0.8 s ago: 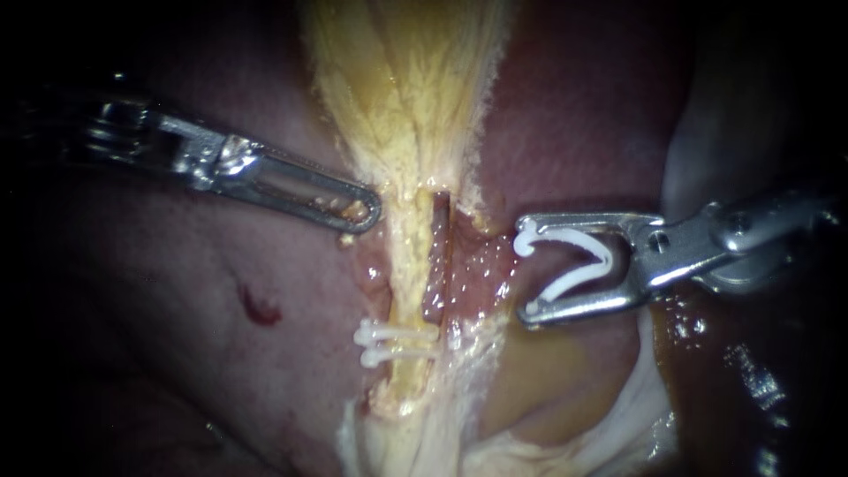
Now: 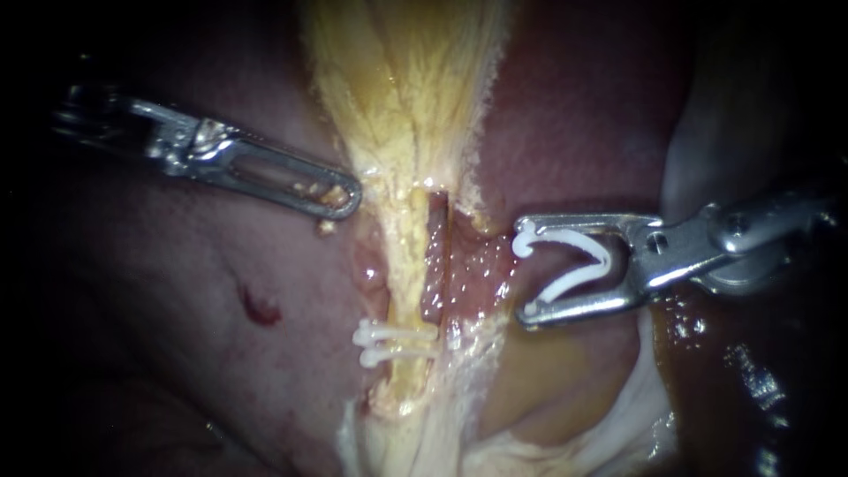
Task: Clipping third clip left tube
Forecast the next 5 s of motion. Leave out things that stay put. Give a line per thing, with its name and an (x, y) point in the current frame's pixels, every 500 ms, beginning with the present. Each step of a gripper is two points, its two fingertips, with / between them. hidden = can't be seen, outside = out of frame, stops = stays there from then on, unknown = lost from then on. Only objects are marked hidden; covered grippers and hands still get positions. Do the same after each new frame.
white surgical clip: (566, 262) (566, 262) (563, 266) (508, 280) (453, 294) (431, 292) (430, 289) (410, 294) (375, 299) (348, 294) (340, 277)
yellow gallbladder duct: (405, 281) (370, 270) (363, 268) (367, 270) (371, 273) (372, 275) (372, 276) (372, 276) (367, 278) stops
left gripper: (360, 192)/(356, 203) (302, 154)/(299, 162) (294, 152)/(292, 160) (297, 158)/(295, 166) (301, 165)/(298, 172) (302, 169)/(299, 177) (302, 172)/(299, 180) (304, 174)/(301, 182) stops
right gripper: (518, 224)/(519, 318) (518, 224)/(519, 318) (514, 227)/(515, 322) (463, 244)/(461, 334) (413, 262)/(407, 345) (394, 262)/(389, 338) (392, 259)/(389, 332) (374, 265)/(369, 338) (337, 275)/(334, 342) (308, 272)/(312, 338) (299, 254)/(308, 322)

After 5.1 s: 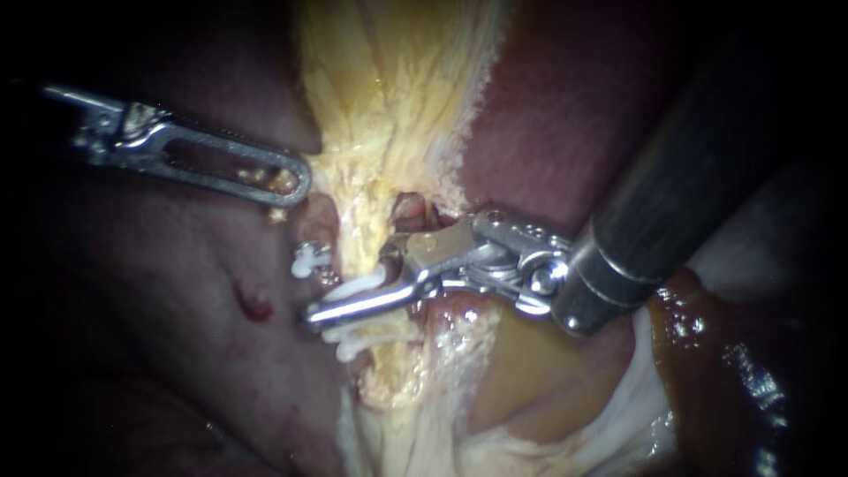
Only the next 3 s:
right gripper: (298, 250)/(307, 318) (295, 247)/(304, 314) (297, 244)/(309, 313) (301, 245)/(317, 314) (301, 250)/(317, 310) (300, 256)/(307, 290) (301, 259)/(302, 281)

